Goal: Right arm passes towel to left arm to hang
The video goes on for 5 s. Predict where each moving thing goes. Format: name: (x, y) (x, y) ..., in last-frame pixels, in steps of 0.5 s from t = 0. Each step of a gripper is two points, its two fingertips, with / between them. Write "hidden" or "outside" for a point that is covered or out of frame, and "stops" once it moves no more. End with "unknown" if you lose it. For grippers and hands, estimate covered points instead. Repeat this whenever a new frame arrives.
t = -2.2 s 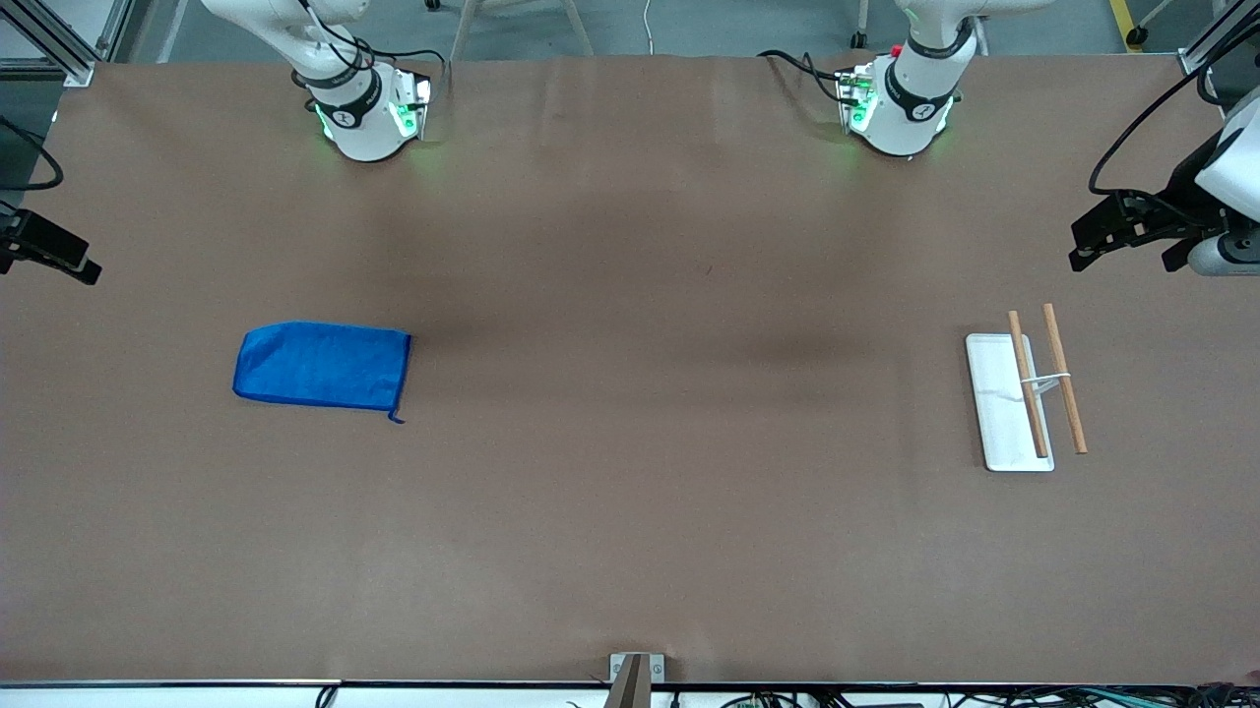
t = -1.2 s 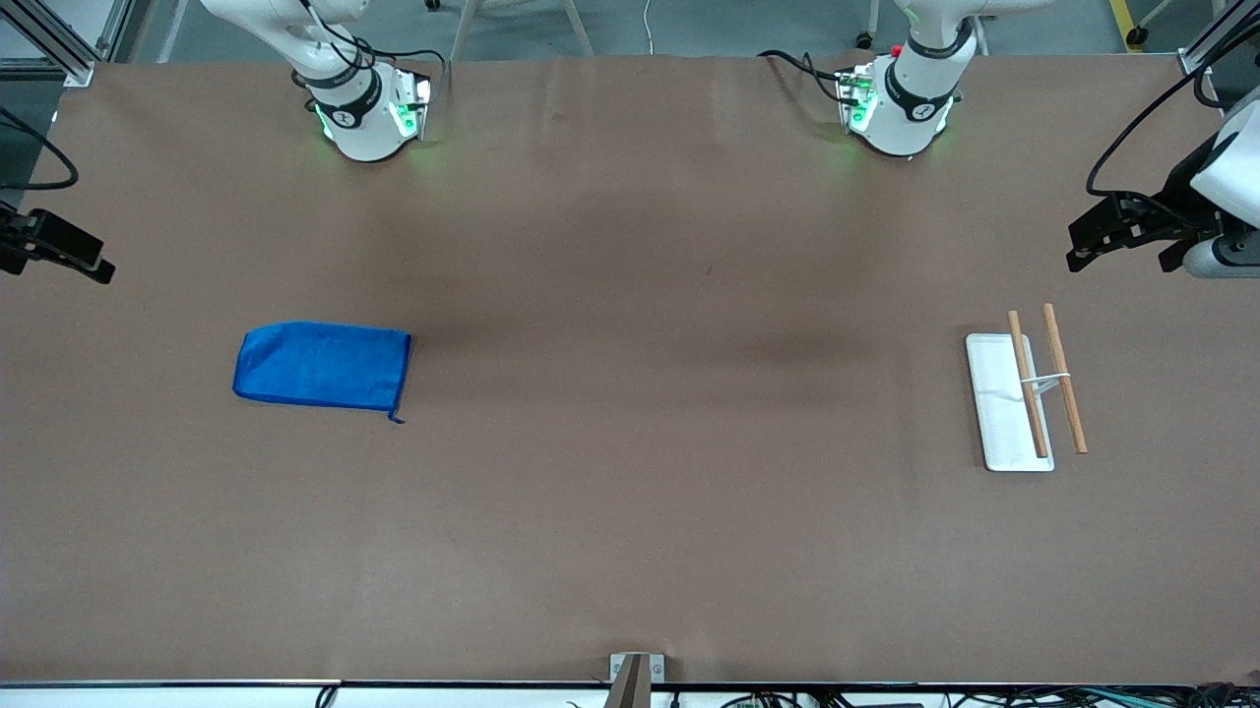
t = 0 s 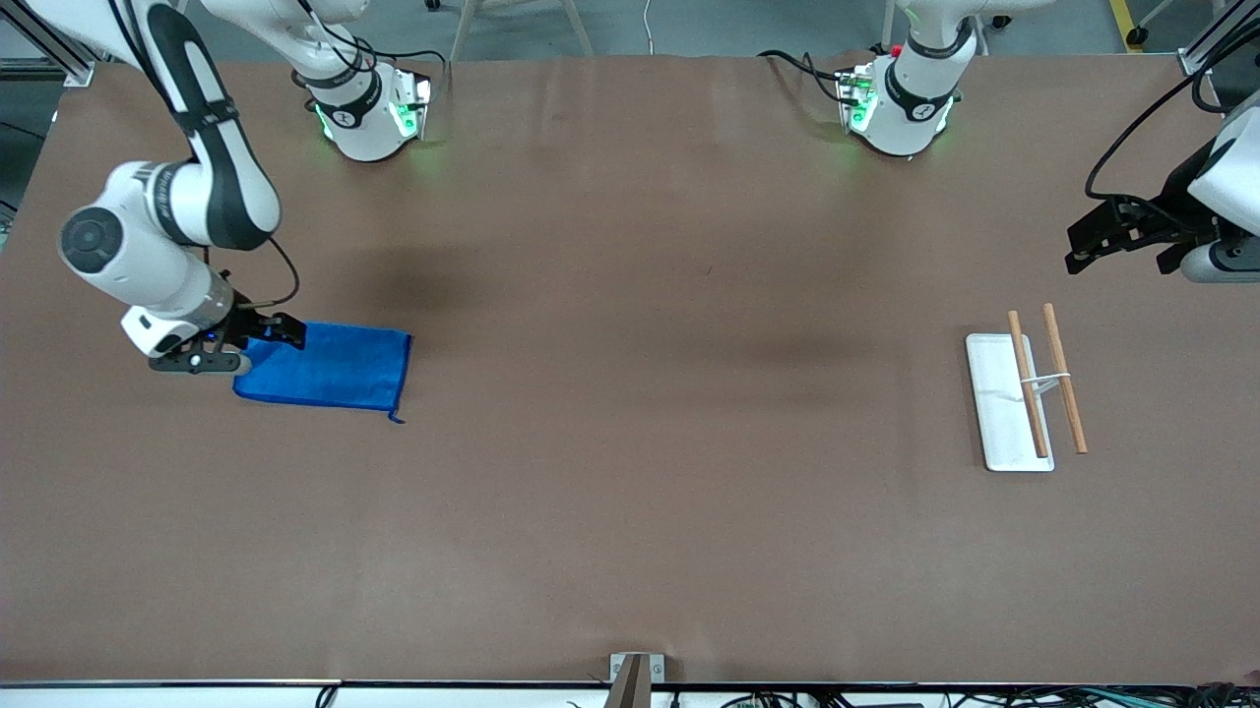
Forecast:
blue towel: (323, 366) (323, 366) (323, 366) (324, 365) (327, 364) (336, 359) (422, 341) (555, 315) (664, 264) (729, 225) (764, 187)
robot's left gripper: (1073, 267)/(1156, 267) (1072, 268)/(1155, 268) (1072, 269)/(1155, 269) (1073, 271)/(1157, 271) (1088, 275)/(1172, 274) (1092, 281)/(1177, 281) (1084, 296)/(1169, 297) (1011, 266)/(1087, 284) (923, 238)/(977, 266) (865, 223)/(900, 255) (822, 218)/(837, 252)
robot's right gripper: (243, 343)/(297, 343) (276, 356)/(325, 356) (283, 356)/(331, 357) (292, 357)/(326, 357) (303, 350)/(310, 350) (280, 344)/(288, 344) (409, 330)/(416, 329) (540, 305)/(547, 303) (659, 250)/(664, 247) (730, 208)/(732, 205) (769, 171)/(769, 167)

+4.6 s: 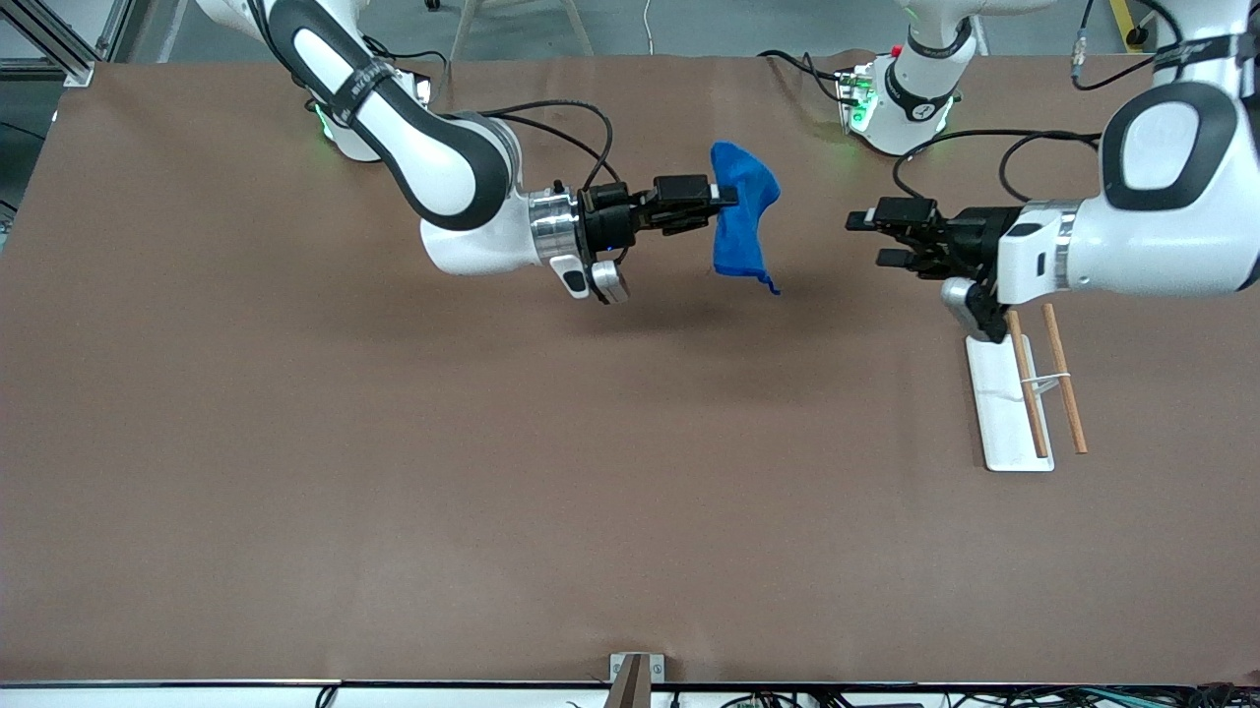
blue towel: (742, 210) (773, 178) (777, 171) (783, 171) (788, 171) (793, 175) (807, 214) (863, 250) (970, 287) (1045, 325) (1053, 336)
robot's left gripper: (850, 221)/(878, 255) (814, 217)/(824, 251) (809, 212)/(800, 248) (809, 200)/(782, 238) (808, 198)/(785, 225) (796, 211)/(792, 216) (805, 221)/(802, 225) (870, 242)/(870, 246) (976, 287)/(977, 290) (1055, 331)/(1057, 333) (1064, 364)/(1066, 365)
robot's right gripper: (742, 197)/(743, 193) (776, 163)/(776, 158) (782, 155)/(782, 151) (789, 150)/(789, 146) (791, 149)/(791, 144) (790, 154)/(790, 150) (761, 207)/(767, 194) (616, 315)/(648, 297) (410, 365)/(458, 351) (211, 374)/(272, 372) (72, 294)/(145, 294)

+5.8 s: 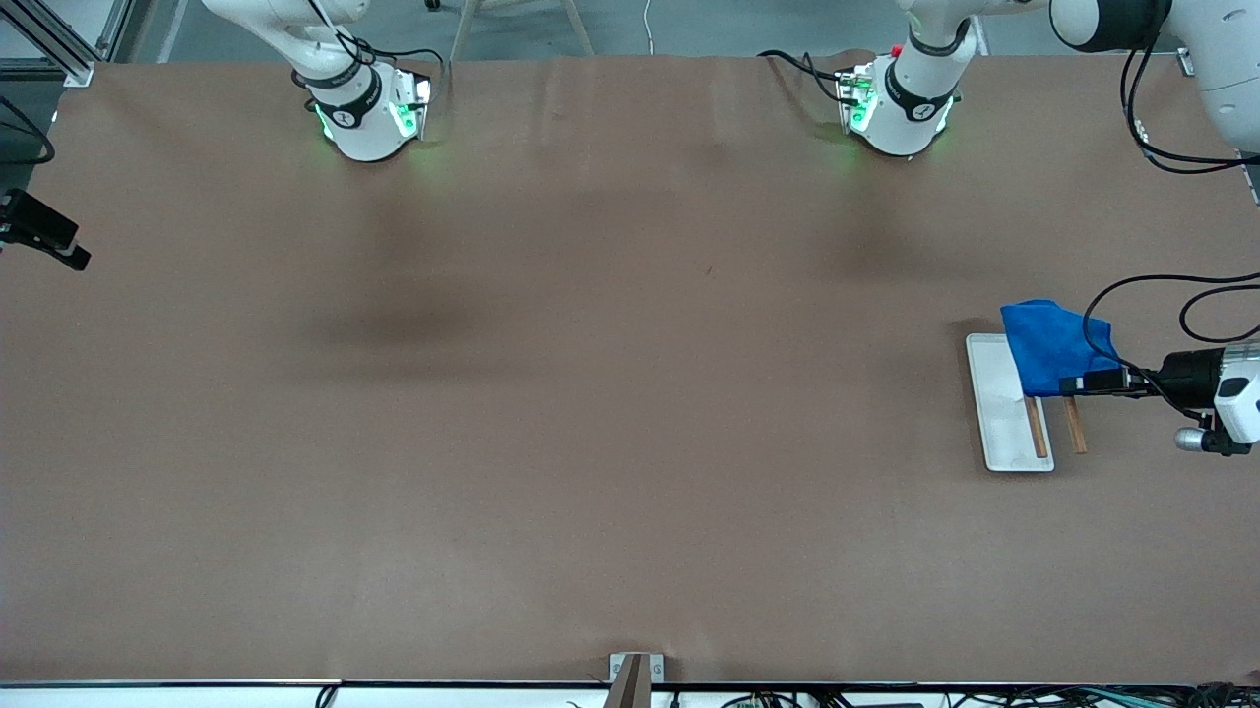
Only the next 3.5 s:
robot's left gripper: (1061, 387)/(1081, 390) (1077, 401)/(1110, 404) (1133, 405)/(1186, 409) (1125, 366)/(1196, 379) (1066, 284)/(1146, 290) (1087, 248)/(1172, 255) (1065, 253)/(1146, 255) (1065, 255)/(1146, 256)

